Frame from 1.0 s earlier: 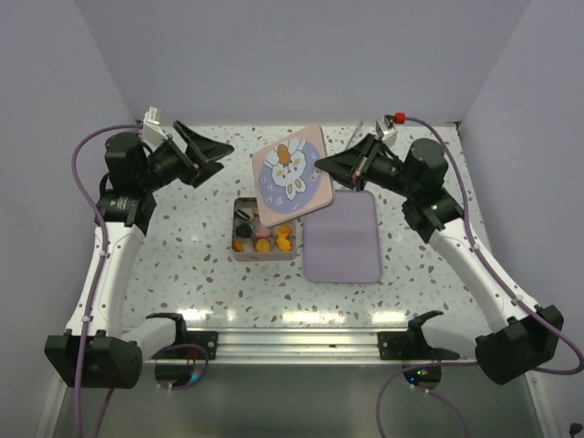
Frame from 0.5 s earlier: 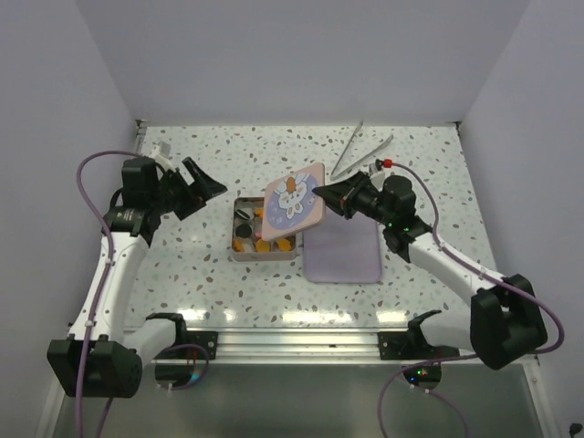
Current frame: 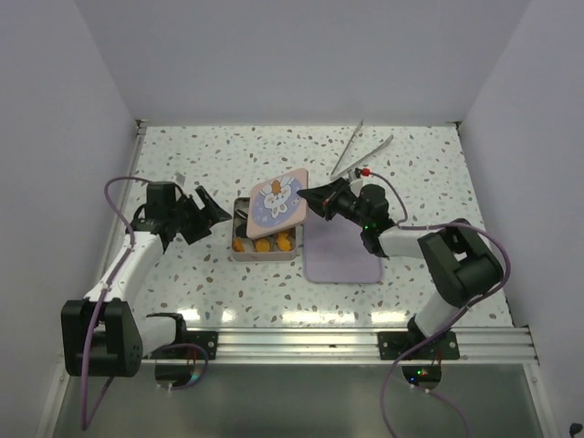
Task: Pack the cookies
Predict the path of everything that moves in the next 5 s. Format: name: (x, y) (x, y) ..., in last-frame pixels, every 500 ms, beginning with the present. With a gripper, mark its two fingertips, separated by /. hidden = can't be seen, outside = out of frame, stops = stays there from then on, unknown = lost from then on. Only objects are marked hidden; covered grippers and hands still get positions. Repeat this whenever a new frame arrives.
pink tin lid with bunny picture: (277, 203) (266, 213) (265, 221) (269, 226) (269, 228) (269, 229) (269, 229) (269, 229) (269, 229) (269, 230) (266, 235)
robot's left gripper: (210, 231)/(229, 216) (218, 224)/(235, 210) (220, 231)/(237, 217) (225, 237)/(243, 225) (228, 241)/(247, 231) (231, 239)/(250, 230) (230, 235)/(250, 228) (236, 233)/(257, 228) (239, 231)/(261, 229) (238, 231)/(261, 229) (234, 239)/(259, 238)
robot's right gripper: (298, 193)/(298, 195) (288, 206)/(288, 208) (288, 214)/(287, 216) (293, 220)/(293, 223) (297, 223)/(300, 234) (309, 230)/(320, 239) (305, 230)/(316, 238) (291, 227)/(302, 234) (293, 231)/(301, 236) (294, 232)/(301, 236) (290, 238)/(301, 244)

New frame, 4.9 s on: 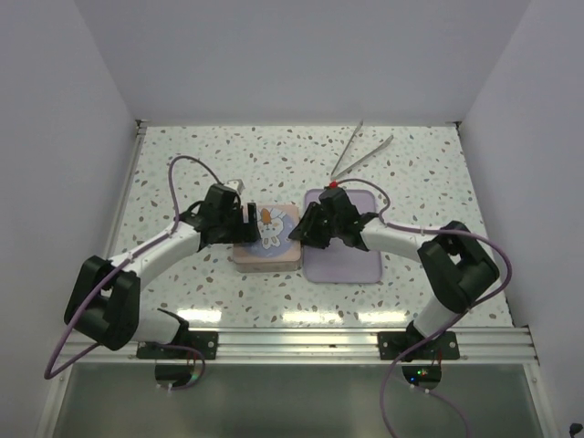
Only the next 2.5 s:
robot's left gripper: (234, 238)/(259, 237) (228, 241)/(255, 240) (214, 224)/(246, 221) (189, 209)/(223, 200) (175, 201)/(210, 189) (171, 181)/(207, 168)
robot's right gripper: (291, 237)/(300, 242) (293, 244)/(314, 253) (302, 224)/(329, 232) (322, 214)/(348, 218) (330, 204)/(358, 206) (330, 195)/(359, 194)

